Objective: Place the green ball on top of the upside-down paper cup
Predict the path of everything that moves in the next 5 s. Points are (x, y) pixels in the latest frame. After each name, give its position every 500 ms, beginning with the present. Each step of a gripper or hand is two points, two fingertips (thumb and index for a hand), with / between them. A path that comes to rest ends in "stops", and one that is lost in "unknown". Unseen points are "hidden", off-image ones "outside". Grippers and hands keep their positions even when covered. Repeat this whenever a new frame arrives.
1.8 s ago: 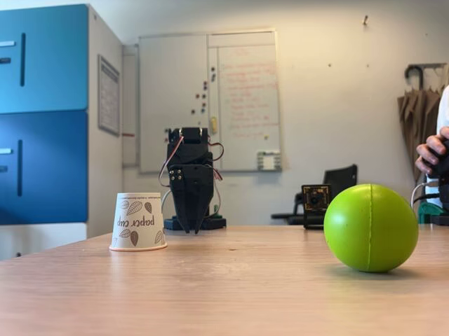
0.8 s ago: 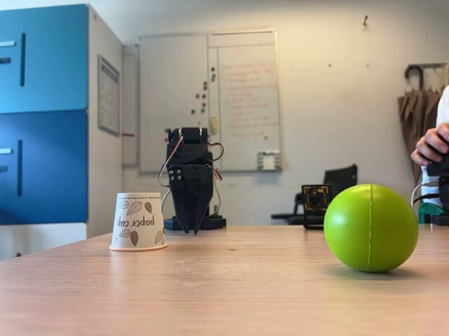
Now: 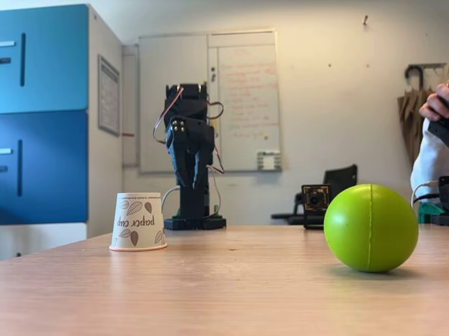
green ball: (371, 228) (371, 228) (371, 228) (371, 228) (371, 228) (371, 228) (370, 229) (368, 229) (366, 205) (362, 146) (340, 99)
gripper: (192, 186)/(192, 186) (212, 164)/(208, 163) (277, 173)/(262, 164) (343, 183)/(323, 162) (377, 204)/(356, 184) (392, 216)/(364, 199) (412, 225)/(382, 208) (401, 246)/(366, 231) (397, 253)/(371, 242) (401, 202)/(380, 184) (352, 83)/(328, 50)

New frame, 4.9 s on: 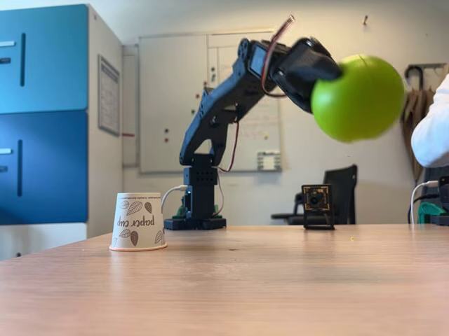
green ball: (358, 98) (267, 101) (176, 104) (137, 119) (138, 143) (140, 161) (140, 168) (137, 169) (136, 169) (139, 169) (140, 169)
human hand: outside outside (445, 73)/(447, 95) (444, 75)/(446, 98) (445, 77)/(447, 99) (447, 78)/(448, 99) (447, 79)/(448, 100) (446, 79)/(448, 100) (445, 82)/(447, 104) (436, 95)/(444, 114) (425, 119)/(439, 136)
gripper: (371, 102)/(349, 70) (240, 37)/(206, 5) (164, 97)/(130, 78) (155, 152)/(123, 140) (157, 168)/(124, 157) (160, 179)/(127, 169) (164, 179)/(127, 168) (165, 178)/(121, 165) (164, 173)/(118, 159) (167, 140)/(121, 122) (168, 140)/(159, 138)

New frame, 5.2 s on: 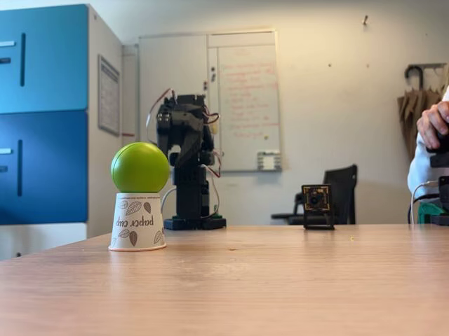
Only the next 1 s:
human hand: (422, 130)/(436, 148) (422, 137)/(436, 154) (422, 144)/(436, 161)
gripper: (173, 167)/(173, 167) (189, 224)/(189, 224) (191, 232)/(190, 232)

